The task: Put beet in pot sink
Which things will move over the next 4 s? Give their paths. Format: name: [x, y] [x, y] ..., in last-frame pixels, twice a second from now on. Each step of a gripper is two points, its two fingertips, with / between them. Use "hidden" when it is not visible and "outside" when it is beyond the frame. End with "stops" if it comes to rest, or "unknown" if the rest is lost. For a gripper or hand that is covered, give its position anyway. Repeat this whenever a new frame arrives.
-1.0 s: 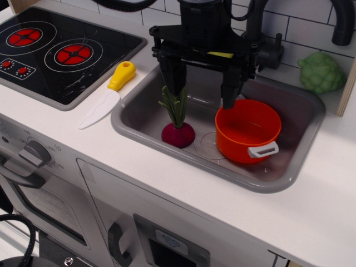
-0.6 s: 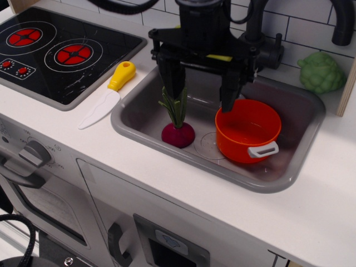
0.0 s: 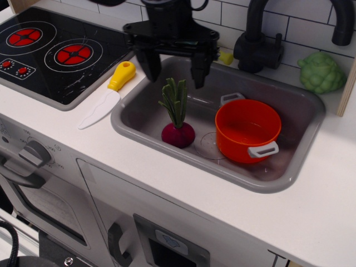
purple beet with green stalks: [177, 116] [177, 116] [177, 116] [177, 117] [179, 108] [206, 101] [247, 109] [250, 103] [245, 113]
black robot gripper: [154, 81]/[199, 88] [151, 85]/[194, 90] [160, 108]/[202, 113] [167, 112]/[189, 116] [173, 100]/[182, 102] [200, 92]/[210, 94] [241, 100]/[252, 102] [245, 94]/[257, 96] [231, 95]/[265, 96]

